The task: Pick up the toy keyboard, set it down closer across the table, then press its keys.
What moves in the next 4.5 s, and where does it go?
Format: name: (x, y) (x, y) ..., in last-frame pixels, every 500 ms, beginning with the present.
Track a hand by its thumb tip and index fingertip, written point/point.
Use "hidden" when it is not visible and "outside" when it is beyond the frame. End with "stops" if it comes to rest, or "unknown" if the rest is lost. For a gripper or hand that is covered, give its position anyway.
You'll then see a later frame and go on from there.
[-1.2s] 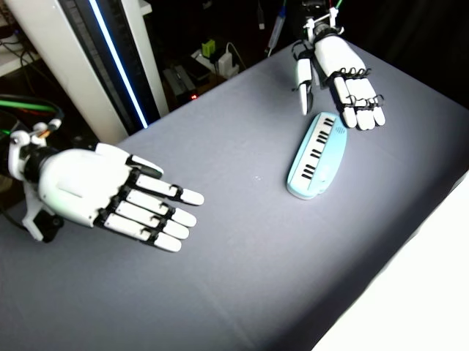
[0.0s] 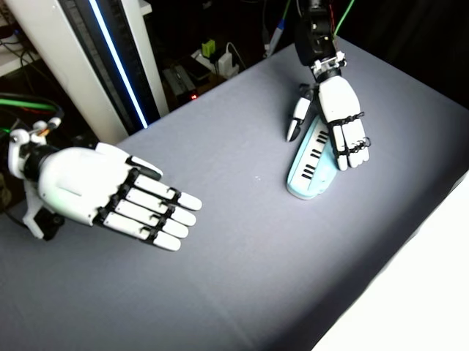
light blue toy keyboard: (317, 156) (315, 153) (275, 164) (233, 184) (215, 198) stops
left robot hand: (161, 176)/(201, 205) (161, 174)/(200, 203) (159, 165)/(199, 189) (157, 155)/(198, 177) (157, 150)/(198, 171) (161, 149)/(204, 169) (172, 154)/(215, 177) (175, 161)/(220, 184) (165, 164)/(207, 191) (160, 166)/(197, 200)
right robot hand: (289, 141)/(343, 170) (294, 141)/(340, 167) (263, 146)/(296, 177) (226, 159)/(240, 194) (205, 158)/(218, 201) (245, 135)/(278, 170) (299, 118)/(347, 133) (309, 113)/(357, 124) stops

